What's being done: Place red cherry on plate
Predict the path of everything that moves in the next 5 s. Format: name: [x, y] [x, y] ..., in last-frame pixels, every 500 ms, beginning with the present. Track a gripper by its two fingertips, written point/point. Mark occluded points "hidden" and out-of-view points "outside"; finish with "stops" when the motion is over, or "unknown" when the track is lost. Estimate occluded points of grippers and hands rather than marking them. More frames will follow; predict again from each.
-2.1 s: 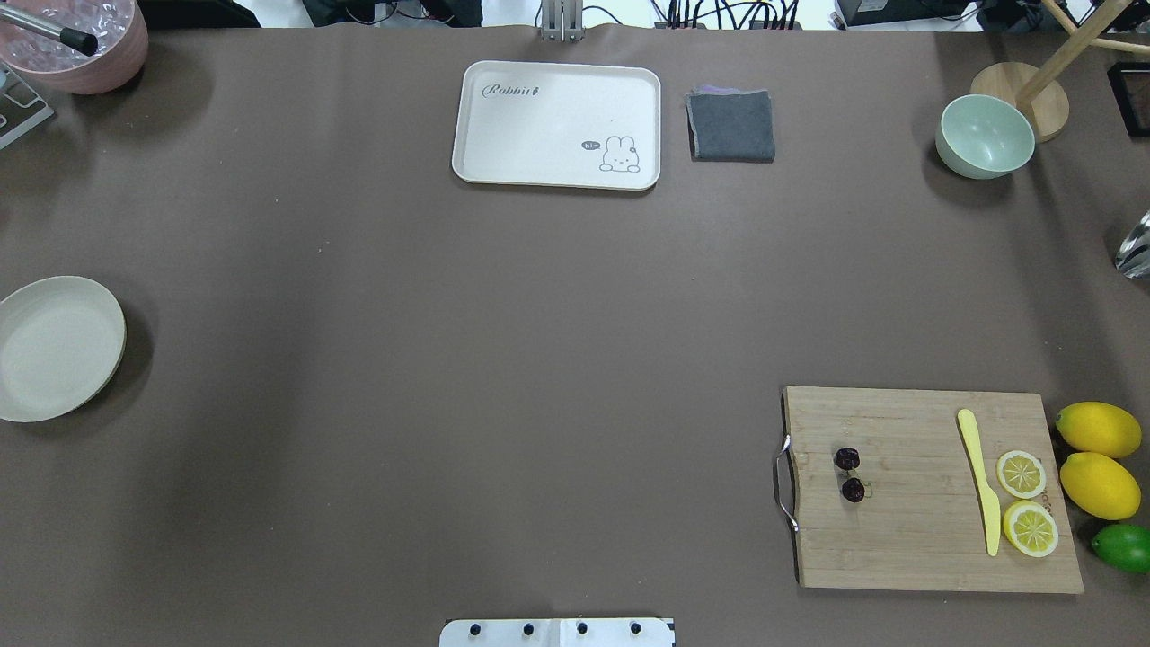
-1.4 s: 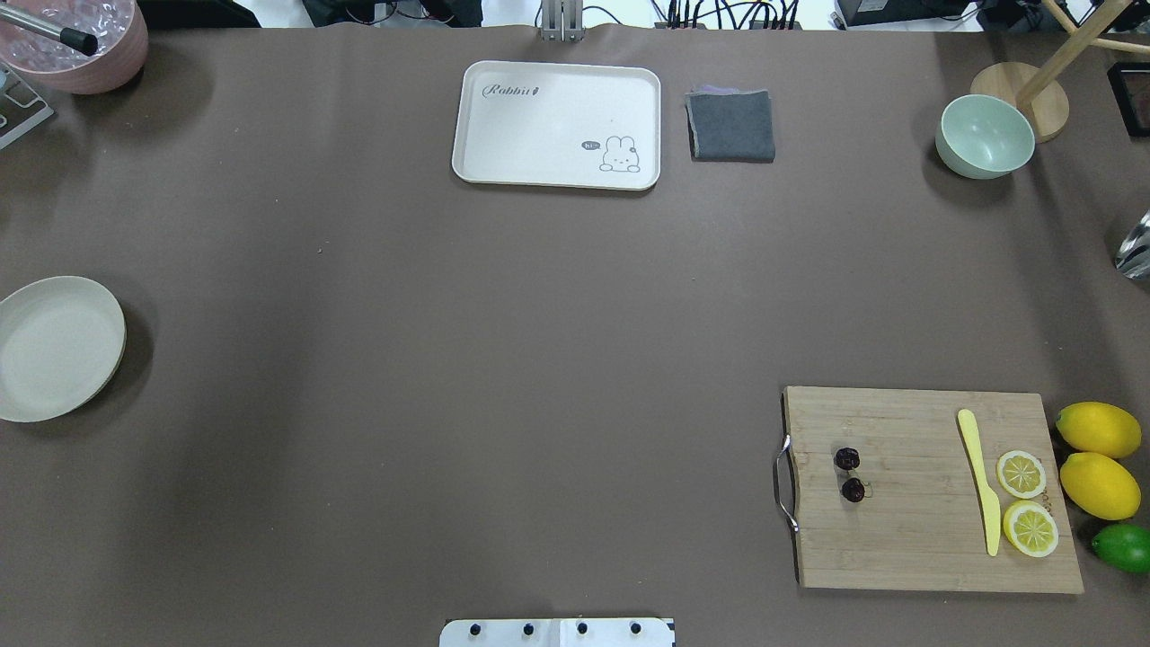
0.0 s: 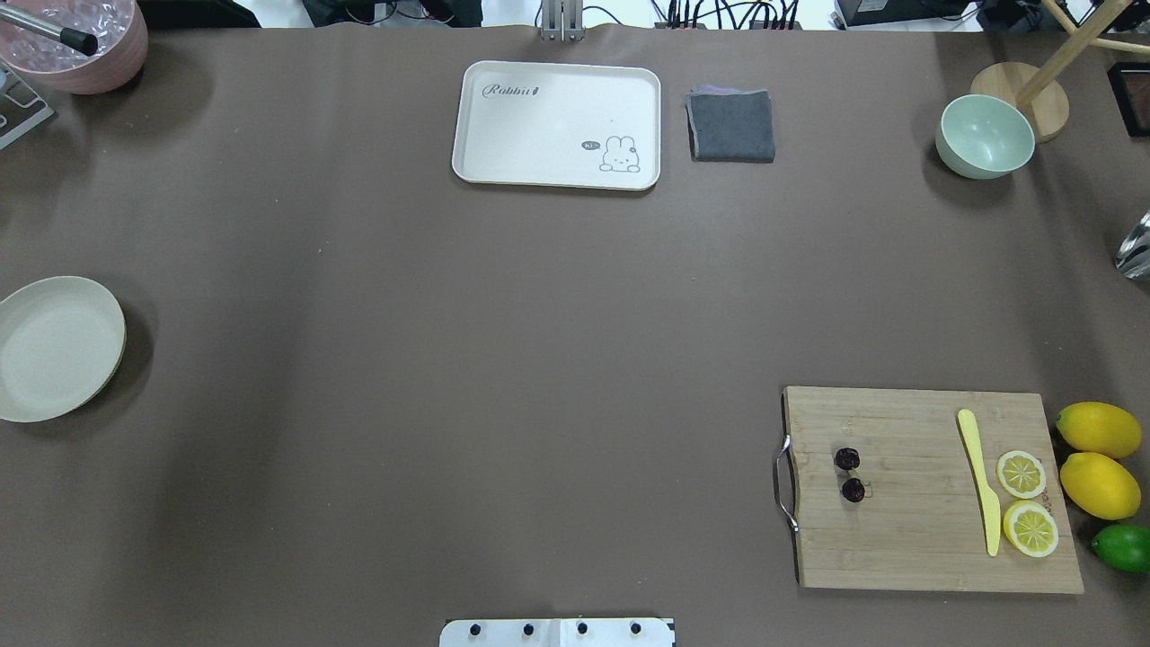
round white plate: [50, 349] [50, 349] [50, 349] [50, 349] [50, 349] [50, 349] [50, 349] [50, 349] [50, 349] [51, 351] [76, 342]
robot's left gripper: outside outside outside outside outside outside outside outside outside/[1, 343] outside [8, 343]/[10, 343]

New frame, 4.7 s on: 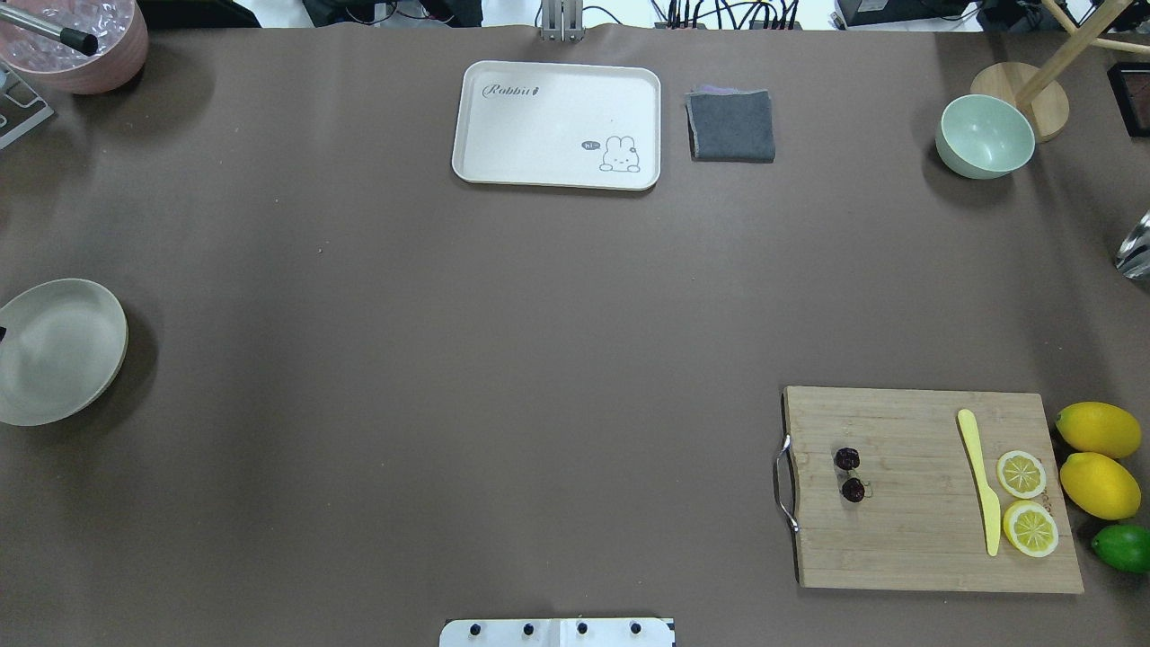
round white plate: [52, 352] [106, 330] [214, 296] [340, 280] [478, 317] [526, 332] [541, 339] stops
robot's left gripper: outside [32, 333]/[34, 333] [106, 285]/[108, 285] [296, 300]/[297, 300] [410, 328]/[413, 327] [454, 347]/[457, 347] [470, 352]/[473, 352] [470, 354]/[473, 354] [426, 352]/[470, 345] [292, 313]/[353, 302] [102, 287]/[159, 281]

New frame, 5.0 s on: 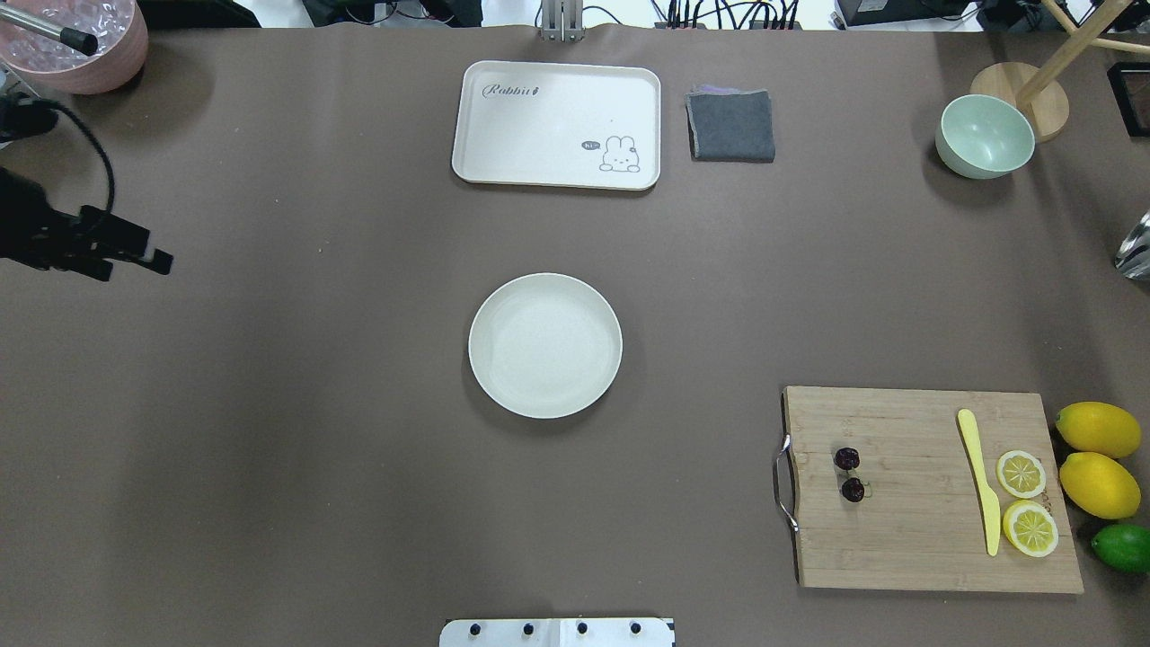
robot's left gripper: [100, 287]/[156, 281] outside outside outside outside outside outside stops
robot's right gripper: outside outside outside outside [1101, 279]/outside [994, 326]/[1077, 315] [928, 385]/[1013, 374] [895, 432]/[982, 422] [885, 461]/[969, 450] [853, 468]/[927, 460] [838, 473]/[905, 468]

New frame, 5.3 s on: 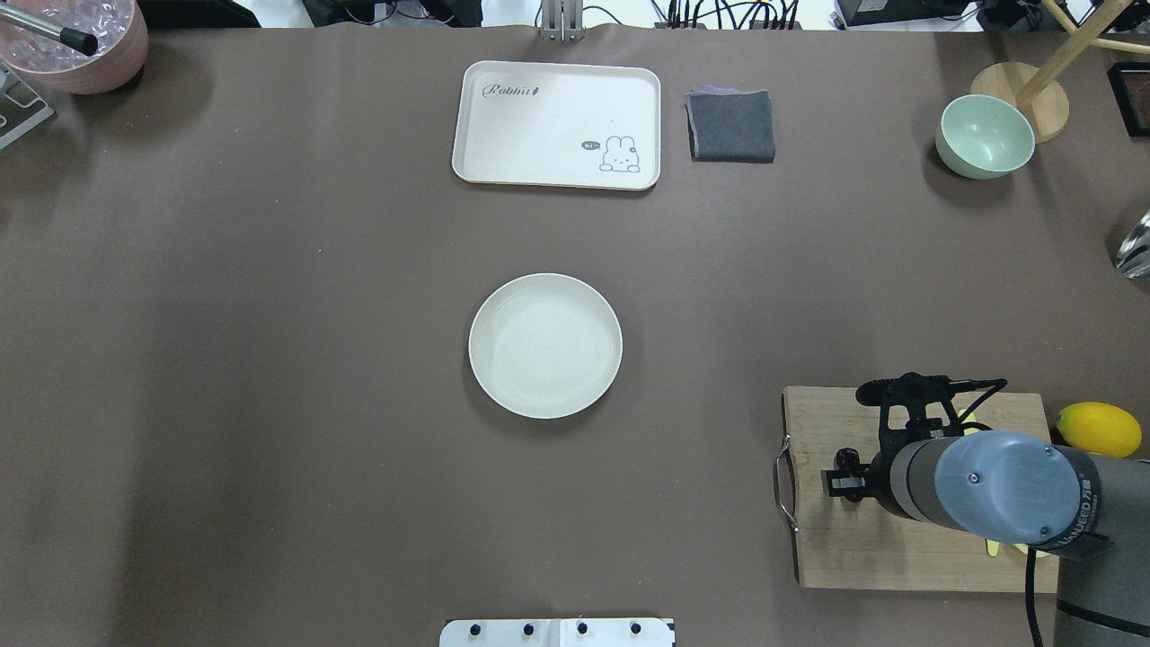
pair of dark red cherries: [850, 474] [850, 474] [852, 474] [863, 456] [911, 387] [857, 296] [812, 219] hidden hidden hidden hidden
robot's right gripper: [837, 479]/[895, 475] [842, 488]/[874, 486] [847, 493]/[861, 492] [849, 476]/[864, 476] [914, 404]/[930, 405] [939, 311]/[957, 312] [774, 231]/[792, 232] [607, 260]/[624, 260] [534, 324]/[548, 324] [535, 359]/[547, 359] [540, 368]/[552, 368]

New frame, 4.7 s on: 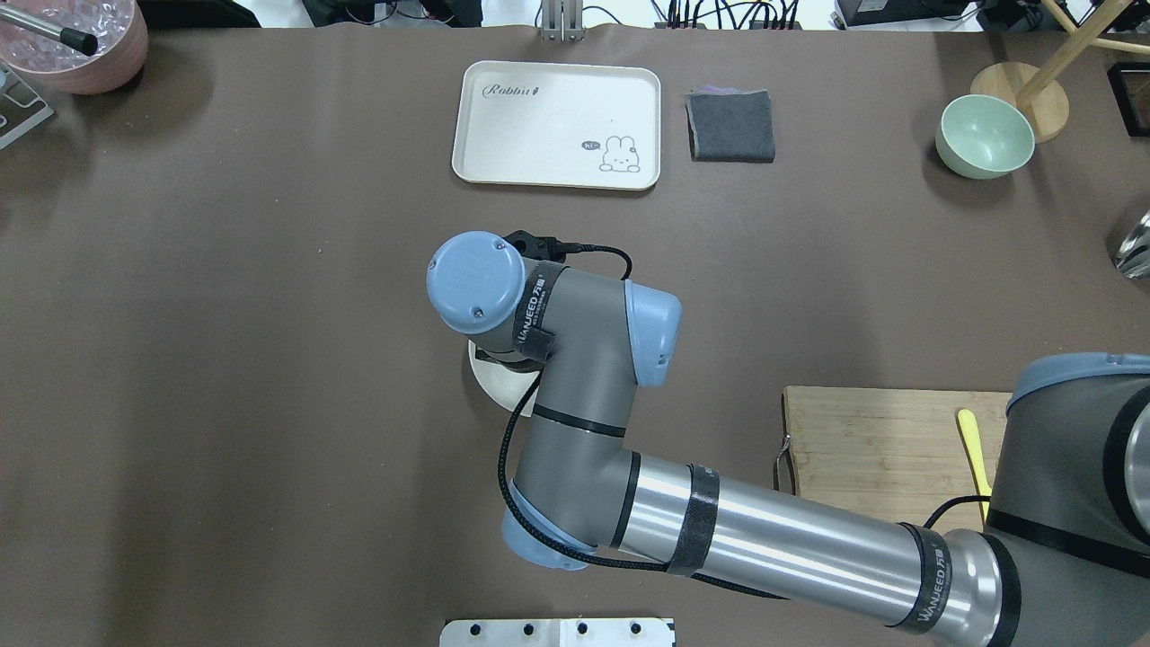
robot's right gripper: [540, 365]/[552, 365] [539, 368]/[550, 368] [516, 360]/[560, 361] [556, 328]/[635, 328] [766, 287]/[850, 274] [989, 271]/[1069, 240] [1141, 288]/outside outside outside outside outside

